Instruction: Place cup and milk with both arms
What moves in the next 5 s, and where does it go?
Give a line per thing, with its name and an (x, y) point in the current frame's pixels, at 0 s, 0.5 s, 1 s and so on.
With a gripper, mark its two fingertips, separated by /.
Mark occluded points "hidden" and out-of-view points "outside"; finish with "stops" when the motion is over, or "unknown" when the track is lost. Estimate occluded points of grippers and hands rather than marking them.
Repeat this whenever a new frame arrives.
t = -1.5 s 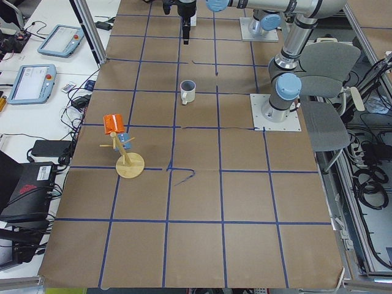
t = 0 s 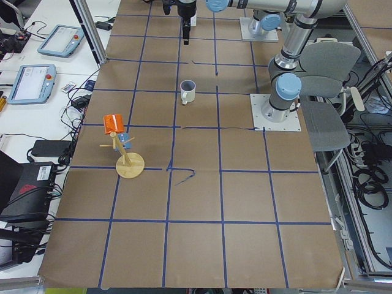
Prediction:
left gripper: (186, 45)/(186, 42) (186, 45)/(186, 42) (186, 45)/(186, 42) (186, 45)/(186, 42) (186, 45)/(186, 42) (187, 52)/(187, 49) (188, 66)/(188, 62) (189, 78)/(189, 75) (188, 83)/(188, 80) (188, 87)/(188, 83) (189, 80)/(189, 77)

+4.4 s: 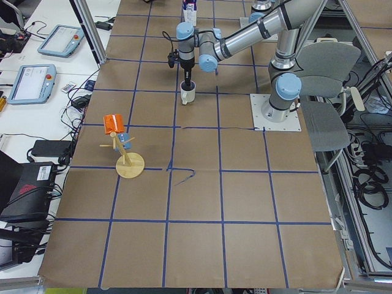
white mug: (187, 92) (188, 86) (189, 81) (197, 71) (210, 59) stops
blue and white milk carton: (190, 12) (190, 12) (190, 12) (189, 11) (188, 9) (184, 5) (191, 17) (198, 29) (203, 35) (207, 40) (208, 40)
left gripper: (187, 88)/(187, 84) (188, 81)/(188, 78) (189, 75)/(189, 72) (197, 65)/(197, 63) (209, 54)/(209, 51) (211, 54)/(211, 51) (205, 50)/(205, 47) (199, 46)/(199, 43) (191, 46)/(191, 43) (185, 45)/(185, 42) (186, 45)/(186, 42)
right gripper: outside outside outside outside outside outside outside (196, 21)/(196, 18) (201, 26)/(201, 23) (205, 31)/(205, 28) (202, 30)/(202, 27)

